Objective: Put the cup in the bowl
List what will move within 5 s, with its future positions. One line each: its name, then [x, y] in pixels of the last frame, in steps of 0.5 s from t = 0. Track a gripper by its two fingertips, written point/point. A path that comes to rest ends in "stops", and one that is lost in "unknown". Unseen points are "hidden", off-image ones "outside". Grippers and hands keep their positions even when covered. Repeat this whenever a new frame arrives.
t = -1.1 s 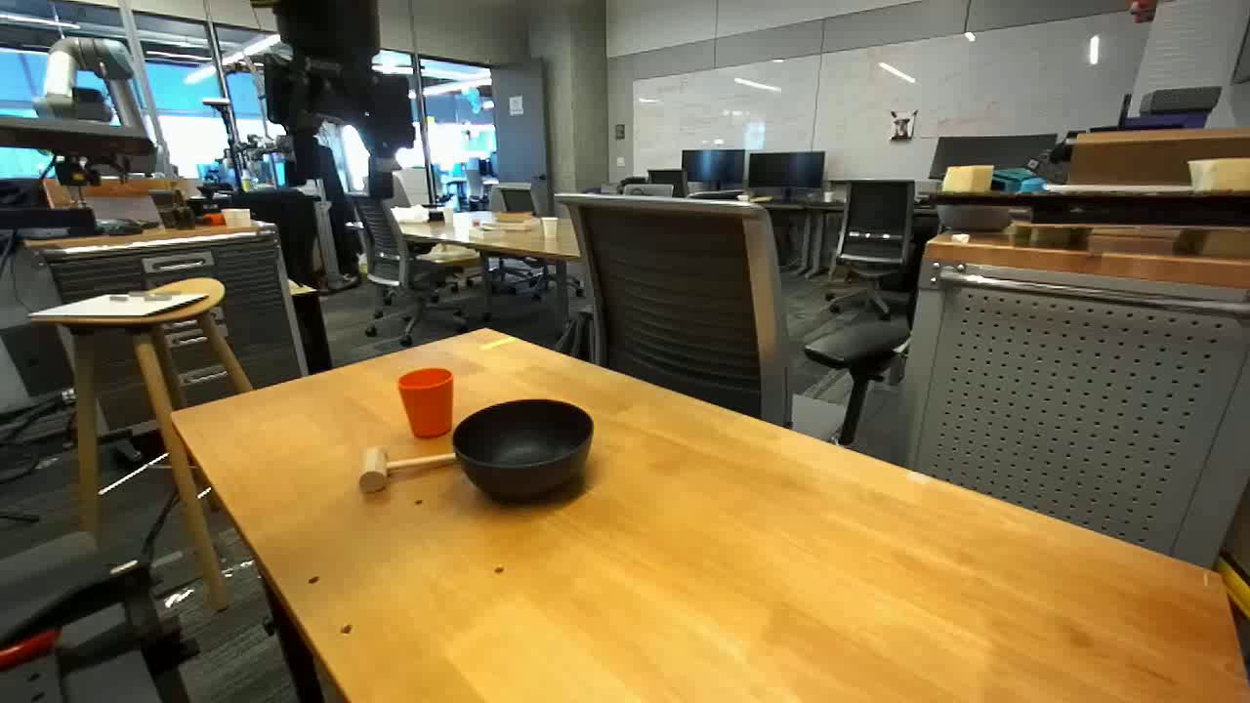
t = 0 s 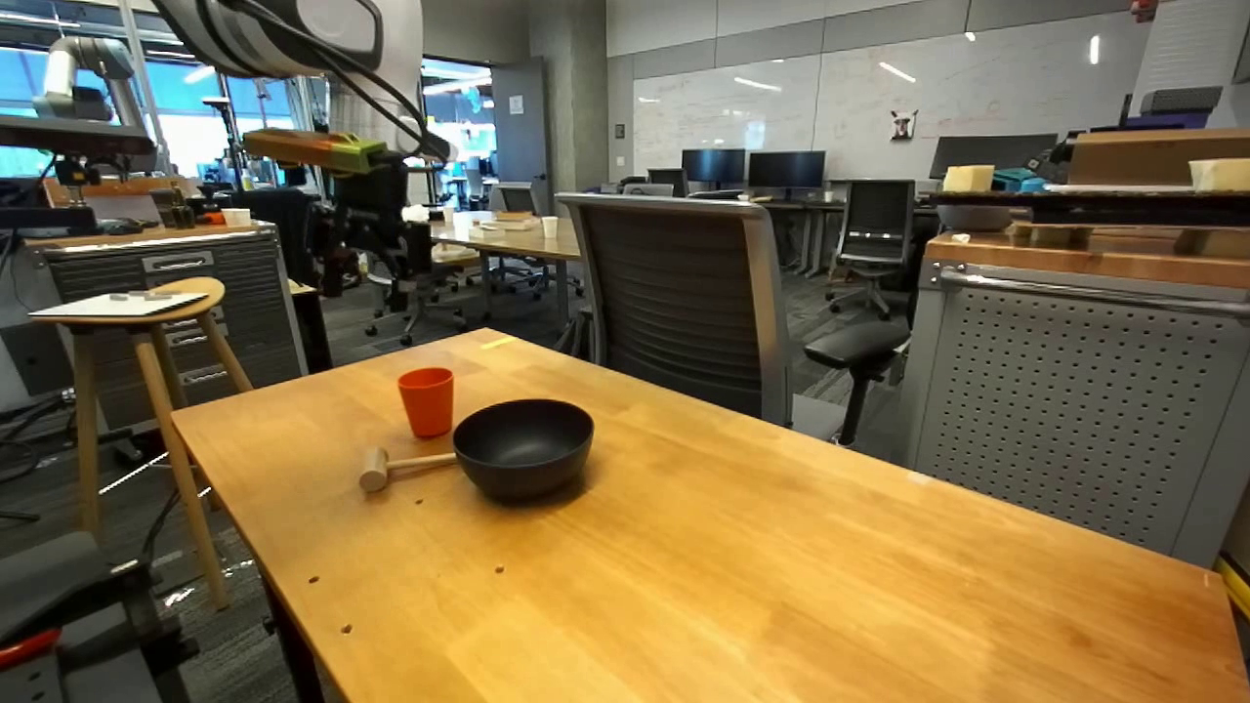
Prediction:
orange cup: [426, 402] [426, 402] [426, 402] [426, 403] [426, 404] [435, 390] [472, 348] [503, 351] [508, 418] [512, 441] [516, 441]
gripper: [398, 312]/[336, 299] [461, 342]/[404, 341] [493, 363]/[438, 361] [480, 395]/[428, 386] [456, 414]/[431, 408] [451, 403]/[447, 402] [494, 335]/[491, 334] [519, 350]/[517, 350] [521, 430]/[519, 429] [528, 457]/[516, 447] [535, 317]/[496, 312]

